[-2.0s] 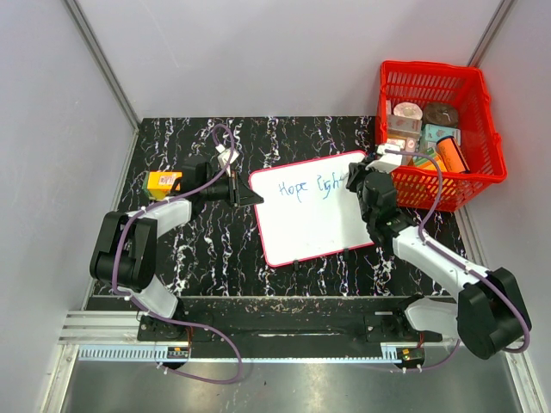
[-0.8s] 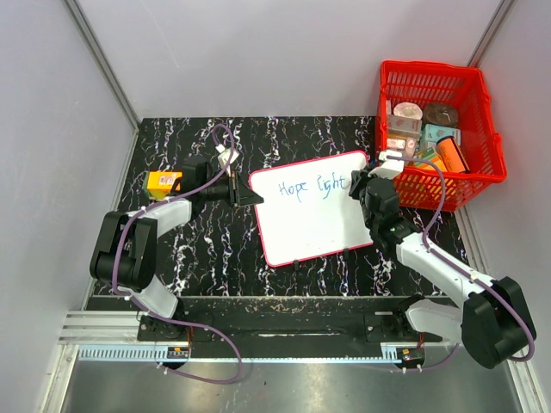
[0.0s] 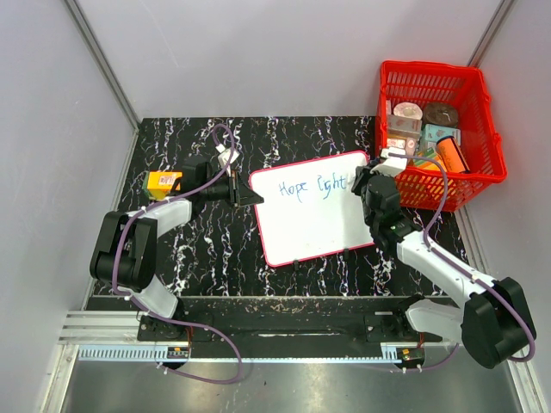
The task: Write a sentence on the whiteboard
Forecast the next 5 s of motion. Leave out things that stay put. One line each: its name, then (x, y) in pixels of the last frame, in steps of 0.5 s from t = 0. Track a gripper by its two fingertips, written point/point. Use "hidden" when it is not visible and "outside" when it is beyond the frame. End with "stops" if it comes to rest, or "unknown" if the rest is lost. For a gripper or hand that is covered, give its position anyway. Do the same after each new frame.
blue marker: (365, 170) (364, 164) (362, 164) (363, 166) (364, 167) (364, 169) (364, 171) (362, 173) (368, 177) (342, 190) (314, 204)
robot's right gripper: (362, 168)/(362, 168) (362, 162)/(362, 162) (361, 162)/(361, 162) (360, 161)/(360, 161) (359, 164)/(359, 164) (361, 169)/(361, 169) (361, 172)/(361, 172) (356, 173)/(356, 173) (363, 174)/(363, 174) (342, 183)/(342, 183) (299, 208)/(299, 208)

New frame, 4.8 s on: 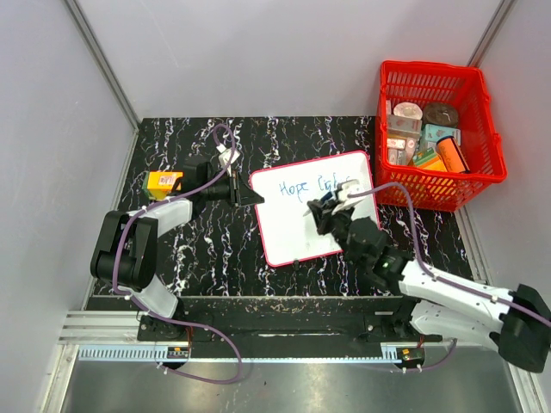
blue marker: (319, 203) (301, 207) (293, 206) (300, 201) (301, 206) (298, 209) (297, 206) (298, 203) (299, 201) stops
robot's right gripper: (313, 200)/(313, 200) (286, 209)/(286, 209) (280, 206)/(280, 206) (299, 186)/(299, 186) (290, 208)/(290, 208) (292, 210)/(292, 210) (289, 207)/(289, 207) (293, 205)/(293, 205) (298, 202)/(298, 202) (291, 197)/(291, 197) (292, 198)/(292, 198)

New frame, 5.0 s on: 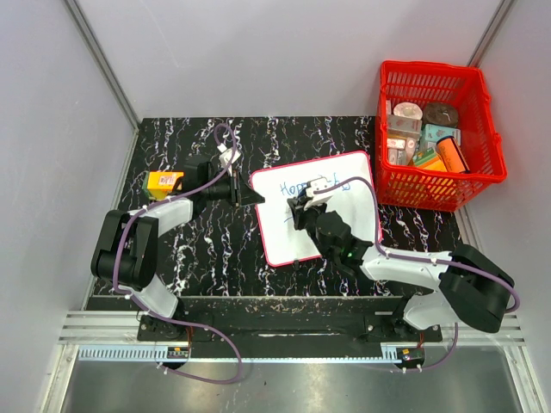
blue marker: (298, 199) (302, 204) (304, 210) (309, 211) (311, 196) (311, 192) (310, 195) (312, 203) (314, 209) (314, 206) (314, 203)
robot's right gripper: (292, 198)/(292, 198) (296, 204)/(296, 204) (298, 210)/(298, 210) (303, 213)/(303, 213) (306, 193)/(306, 193) (306, 191)/(306, 191) (305, 194)/(305, 194) (307, 202)/(307, 202) (309, 210)/(309, 210) (308, 207)/(308, 207) (309, 202)/(309, 202)

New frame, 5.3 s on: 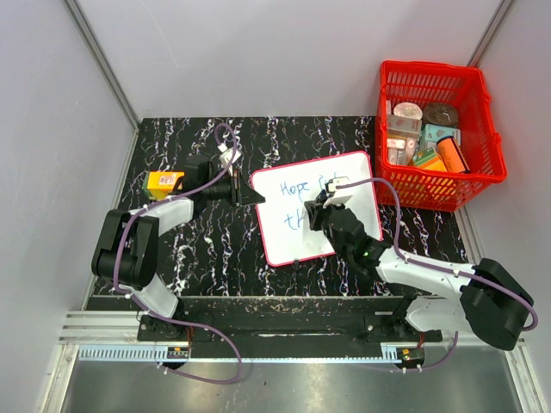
blue marker: (315, 201) (318, 205) (320, 207) (322, 203) (319, 205) (323, 201) (325, 198) (323, 198) (323, 202) (326, 205) (333, 202)
robot's right gripper: (310, 202)/(310, 202) (312, 205)/(312, 205) (314, 208)/(314, 208) (316, 202)/(316, 202) (314, 206)/(314, 206) (317, 203)/(317, 203) (320, 198)/(320, 198) (317, 199)/(317, 199) (315, 203)/(315, 203) (319, 207)/(319, 207) (326, 203)/(326, 203)

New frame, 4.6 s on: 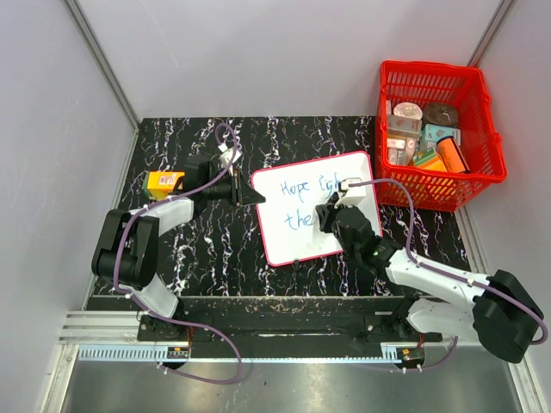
blue marker: (327, 205) (335, 201) (336, 198) (337, 196) (337, 198) (340, 202) (340, 201) (340, 197) (342, 194) (343, 197) (344, 199)
robot's right gripper: (321, 206)/(321, 206) (329, 200)/(329, 200) (331, 200)/(331, 200) (332, 195)/(332, 195) (333, 197)/(333, 197) (334, 202)/(334, 202) (335, 204)/(335, 204) (337, 197)/(337, 197) (337, 196)/(337, 196) (338, 198)/(338, 198) (340, 201)/(340, 201)

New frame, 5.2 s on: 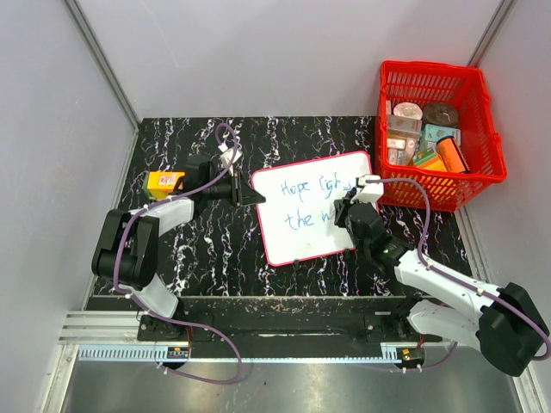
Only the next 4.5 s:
robot's right gripper: (340, 201)/(340, 201) (341, 200)/(341, 200) (342, 195)/(342, 195) (350, 195)/(350, 195) (349, 199)/(349, 199) (347, 196)/(347, 196) (349, 193)/(349, 193) (344, 193)/(344, 193) (344, 198)/(344, 198) (346, 200)/(346, 200)

